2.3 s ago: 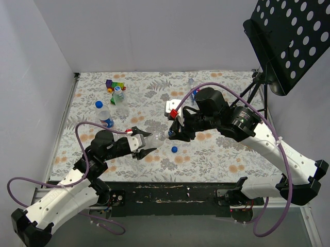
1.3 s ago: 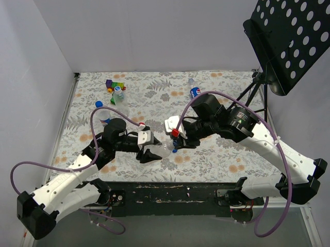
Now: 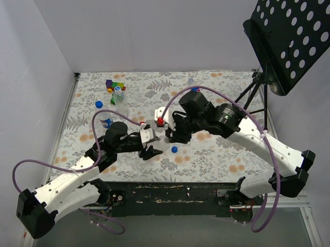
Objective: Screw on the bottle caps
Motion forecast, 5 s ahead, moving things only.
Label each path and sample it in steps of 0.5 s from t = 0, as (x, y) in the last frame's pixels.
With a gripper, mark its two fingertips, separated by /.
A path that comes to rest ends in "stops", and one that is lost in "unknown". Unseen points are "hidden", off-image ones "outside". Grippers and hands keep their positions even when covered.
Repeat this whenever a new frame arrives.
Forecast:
clear bottle with blue-white cap: (160, 144) (161, 145) (162, 147) (163, 150) (163, 153) (162, 154) (158, 144) (155, 138) (154, 134) (162, 152) (163, 155)
robot's left gripper: (161, 140)/(163, 151) (152, 130)/(159, 140) (159, 128)/(164, 138) (166, 143)/(166, 154) (167, 147)/(165, 158) (167, 147)/(165, 158) (161, 137)/(164, 148) (146, 127)/(153, 136) (156, 129)/(161, 139) (167, 146)/(167, 158) (167, 148)/(166, 159)
robot's right gripper: (168, 141)/(168, 135) (160, 129)/(165, 125) (167, 127)/(175, 114) (175, 149)/(174, 135) (173, 150)/(170, 137) (171, 150)/(168, 140) (167, 138)/(168, 132) (157, 132)/(164, 127) (170, 140)/(173, 124) (172, 149)/(169, 136) (170, 148)/(169, 142)

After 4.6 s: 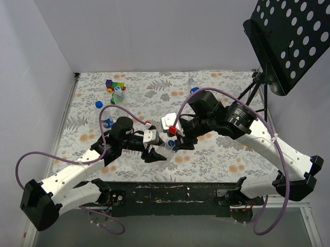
clear bottle with blue-white cap: (163, 155) (163, 155) (158, 135) (160, 140) (163, 147) (163, 154) (163, 154) (163, 149) (161, 138) (156, 129) (165, 148)
robot's left gripper: (167, 147)/(167, 158) (167, 148)/(166, 159) (154, 130)/(160, 139) (149, 122)/(157, 129) (166, 141)/(167, 152) (168, 146)/(168, 157) (168, 147)/(168, 158) (166, 142)/(168, 153) (156, 131)/(163, 139) (154, 125)/(161, 133) (168, 141)/(169, 152)
robot's right gripper: (172, 149)/(169, 137) (170, 146)/(169, 143) (173, 133)/(173, 133) (173, 130)/(179, 124) (175, 141)/(175, 126) (173, 145)/(170, 134) (171, 146)/(169, 138) (168, 143)/(167, 136) (166, 129)/(170, 126) (168, 123)/(174, 115) (171, 137)/(170, 121)

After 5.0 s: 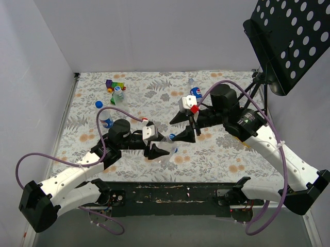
clear bottle with blue-white cap: (166, 150) (166, 151) (166, 153) (160, 144) (154, 134) (149, 125) (145, 115) (135, 113) (128, 110) (129, 113) (127, 113)
robot's left gripper: (168, 141)/(170, 152) (169, 144)/(170, 156) (169, 144)/(170, 155) (164, 137)/(167, 148) (151, 125)/(158, 133) (139, 116)/(149, 121) (138, 111)/(150, 114) (129, 116)/(139, 116) (124, 112)/(134, 112) (123, 113)/(133, 114) (122, 114)/(131, 114)
robot's right gripper: (171, 138)/(170, 123) (172, 144)/(169, 133) (171, 143)/(169, 135) (165, 136)/(165, 130) (155, 122)/(159, 117) (148, 111)/(153, 108) (151, 104)/(156, 102) (177, 106)/(192, 100) (184, 124)/(198, 115) (184, 129)/(196, 119) (187, 129)/(200, 119)

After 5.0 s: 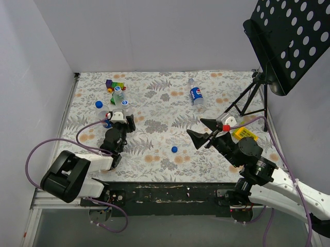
clear bottle with blue-white cap: (127, 113) (126, 116) (124, 123) (122, 128) stops
robot's left gripper: (122, 114)/(131, 114) (121, 118)/(131, 118) (117, 121)/(130, 121) (114, 123)/(130, 123) (116, 123)/(130, 123) (117, 120)/(130, 120) (115, 123)/(132, 122) (114, 122)/(132, 121) (115, 122)/(133, 121) (113, 123)/(131, 122) (96, 122)/(115, 122)
robot's right gripper: (188, 129)/(200, 119) (191, 130)/(204, 120) (193, 131)/(205, 120) (195, 131)/(207, 120) (196, 132)/(208, 121) (196, 132)/(208, 121) (196, 132)/(209, 121) (196, 132)/(209, 121) (197, 132)/(211, 121) (198, 129)/(215, 120) (188, 123)/(205, 116)

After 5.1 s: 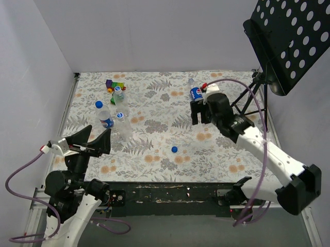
uncapped Pepsi bottle: (196, 95) (194, 99) (192, 102) (188, 106) (173, 113) (175, 114) (174, 114) (168, 116) (156, 117) (146, 131) (141, 137)
robot's left gripper: (91, 124)/(110, 127) (102, 127)/(121, 131) (105, 126)/(121, 130) (127, 114)/(138, 118) (160, 118)/(172, 121) (165, 112)/(182, 114) (166, 105)/(180, 106) (168, 104)/(177, 105) (158, 102)/(167, 103) (146, 124)/(154, 131) (140, 131)/(148, 139)
robot's right gripper: (192, 115)/(209, 110) (194, 99)/(209, 98) (195, 107)/(204, 106) (189, 122)/(198, 120) (175, 135)/(181, 128) (175, 137)/(181, 130) (174, 138)/(181, 129) (173, 138)/(181, 130) (173, 141)/(184, 131) (177, 140)/(189, 133) (172, 148)/(180, 142)

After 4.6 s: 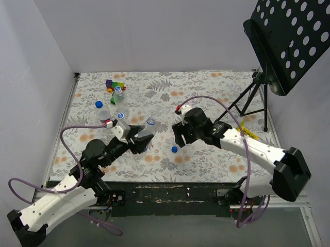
uncapped Pepsi bottle: (145, 135) (140, 137) (135, 139) (135, 139) (135, 139) (136, 139) stops
blue bottle cap: (174, 149) (174, 149) (174, 149) hidden hidden hidden (182, 144) (181, 144) (180, 144) (180, 145) (178, 147)
robot's left gripper: (145, 126)/(153, 133) (139, 130)/(147, 139) (136, 129)/(144, 137) (137, 129)/(145, 138) (137, 129)/(145, 138) (138, 130)/(146, 138) stops
robot's right gripper: (176, 141)/(188, 134) (172, 149)/(179, 143) (172, 149)/(178, 144) (170, 151)/(176, 146) (173, 149)/(176, 146) (178, 145)/(182, 144) (181, 142)/(185, 142) (186, 136)/(192, 136) (181, 140)/(183, 139) (181, 142)/(181, 142) (187, 147)/(187, 147)

